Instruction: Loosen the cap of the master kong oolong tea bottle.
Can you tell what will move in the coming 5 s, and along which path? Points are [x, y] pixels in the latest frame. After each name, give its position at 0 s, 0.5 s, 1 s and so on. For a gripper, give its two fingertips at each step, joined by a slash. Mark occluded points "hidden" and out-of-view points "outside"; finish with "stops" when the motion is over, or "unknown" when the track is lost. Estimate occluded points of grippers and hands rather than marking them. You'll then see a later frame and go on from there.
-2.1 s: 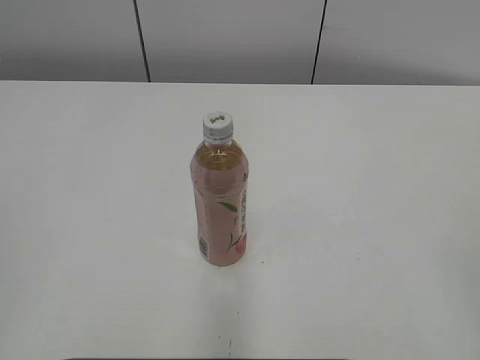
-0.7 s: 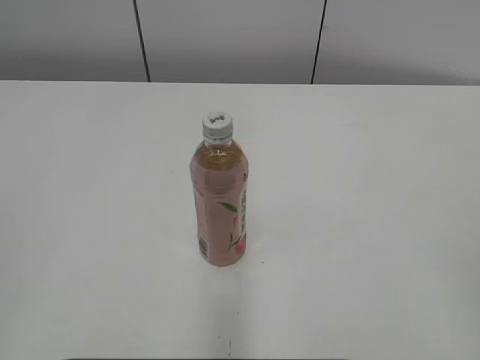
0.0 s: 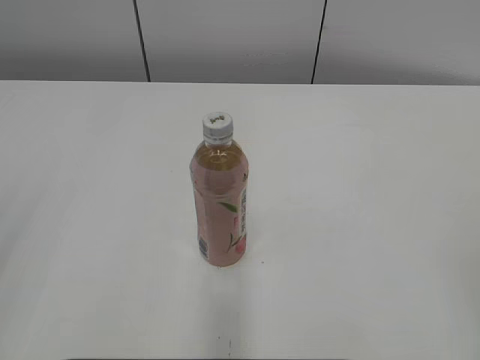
robot's left gripper: outside outside outside [91, 236]/[112, 258] [116, 227]/[134, 257] [152, 207]/[170, 241] [201, 156]/[222, 191] [204, 173]/[224, 207] [214, 172]/[234, 204] [223, 178]/[238, 201] [223, 178]/[238, 201]

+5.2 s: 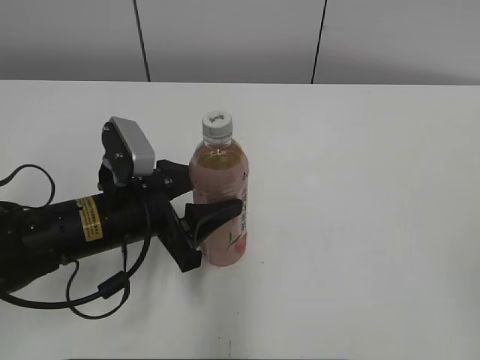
robot's right gripper: outside outside outside outside [338, 119]/[379, 111] [213, 111]/[257, 102] [205, 118]/[248, 108] [199, 125]/[242, 116] [200, 127]/[239, 120] [207, 131]/[231, 126] [212, 137]/[216, 118]

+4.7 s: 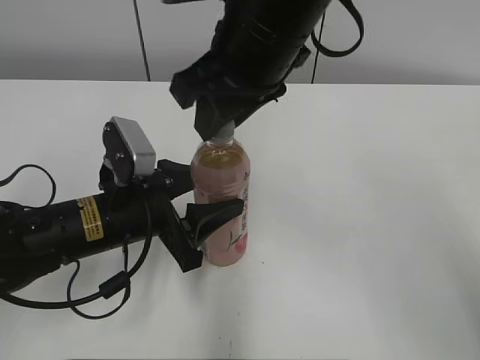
robot's right gripper: [208, 133]/[227, 123] [212, 140]/[208, 118] [207, 150]/[210, 112] [193, 119]/[229, 97] [196, 125]/[233, 108] [193, 130]/[227, 117] [206, 130]/[227, 121] [213, 133]/[219, 115] [222, 137]/[213, 116] [204, 145]/[203, 105] [203, 130]/[243, 112]

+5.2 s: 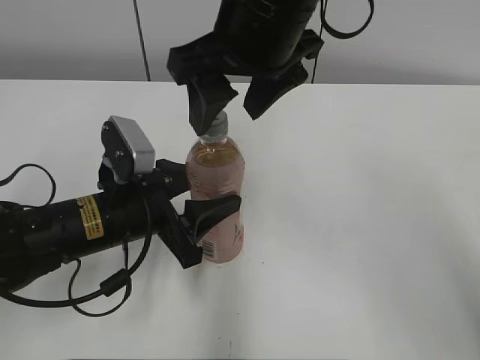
robot's right gripper: [202, 128]/[246, 114] [195, 127]/[234, 118] [198, 136]/[229, 128] [209, 138]/[223, 125] [220, 139]/[209, 118] [201, 147]/[195, 107] [187, 112]/[231, 96] [185, 111]/[228, 105] [186, 112]/[226, 106] [189, 122]/[229, 116] [191, 122]/[227, 116]

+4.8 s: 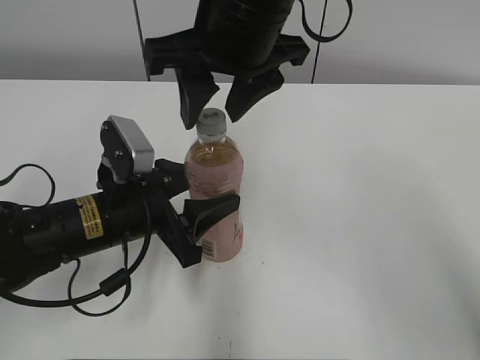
robot's right gripper: [191, 121]/[228, 115] [193, 125]/[223, 120] [202, 131]/[215, 116] [211, 134]/[206, 114] [210, 136]/[206, 113] [197, 129]/[212, 100] [185, 110]/[228, 106] [189, 122]/[229, 117] [198, 127]/[222, 123] [209, 135]/[211, 116] [212, 137]/[205, 116]

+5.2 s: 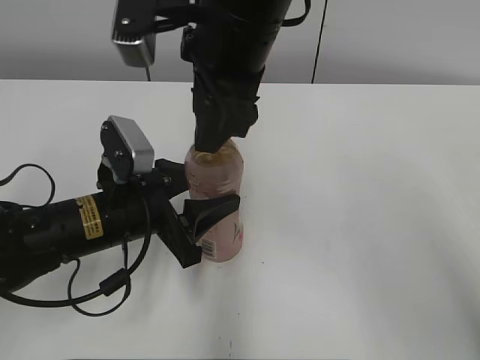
white bottle cap: [211, 120] [211, 120] [211, 120] [211, 120] [211, 120] [212, 116] [245, 100] [315, 127] [341, 223] [333, 254] [331, 254]
robot's left gripper: [221, 177]/[236, 197] [221, 177]/[236, 197] [221, 177]/[236, 197] [221, 176]/[237, 197] [222, 176]/[237, 197] [221, 176]/[236, 197] [221, 176]/[237, 197] [222, 178]/[237, 199] [223, 178]/[238, 200] [223, 178]/[238, 200] [208, 195]/[228, 223]
robot's right gripper: [208, 144]/[203, 112] [179, 92]/[220, 74] [182, 89]/[223, 82] [189, 124]/[228, 117] [201, 127]/[215, 113] [209, 130]/[204, 110] [210, 103]/[209, 81] [336, 131]/[354, 123] [327, 245]/[344, 239] [316, 260]/[351, 248] [315, 240]/[352, 228]

